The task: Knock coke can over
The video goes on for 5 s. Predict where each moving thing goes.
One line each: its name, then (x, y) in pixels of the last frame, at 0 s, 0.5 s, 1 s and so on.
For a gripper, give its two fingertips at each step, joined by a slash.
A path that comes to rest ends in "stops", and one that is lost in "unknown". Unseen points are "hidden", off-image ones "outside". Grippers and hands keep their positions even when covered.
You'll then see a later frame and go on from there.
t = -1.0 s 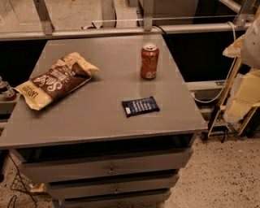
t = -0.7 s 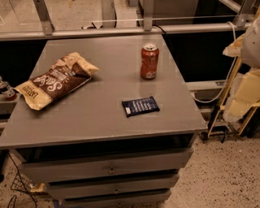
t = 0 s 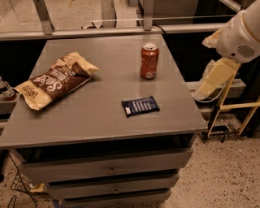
red coke can: (149, 61) (149, 61) (149, 61) (149, 61) (149, 61) (149, 61) (149, 60) (150, 59) (156, 55) (158, 57) (156, 61)
robot gripper: (197, 97)/(203, 43) (176, 81)/(190, 38) (159, 67)/(179, 36) (153, 65)/(172, 38) (147, 65)/(167, 39) (144, 64)/(159, 42) (142, 60)/(147, 50) (144, 58)/(148, 49) (148, 56)/(150, 48) (151, 61)/(152, 52) (150, 67)/(149, 58)

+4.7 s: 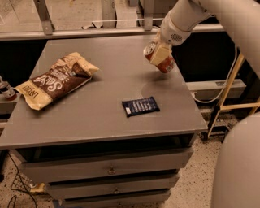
red coke can: (159, 57) (154, 63) (149, 68) (146, 68) (145, 68) stops
robot gripper: (152, 63)/(152, 54) (148, 70)/(147, 60) (143, 77)/(141, 65) (141, 79)/(139, 66) (139, 80)/(137, 66) (140, 81)/(134, 63) (143, 86)/(127, 54) (146, 85)/(129, 51) (160, 88)/(146, 49) (174, 92)/(164, 48) (180, 91)/(171, 46)

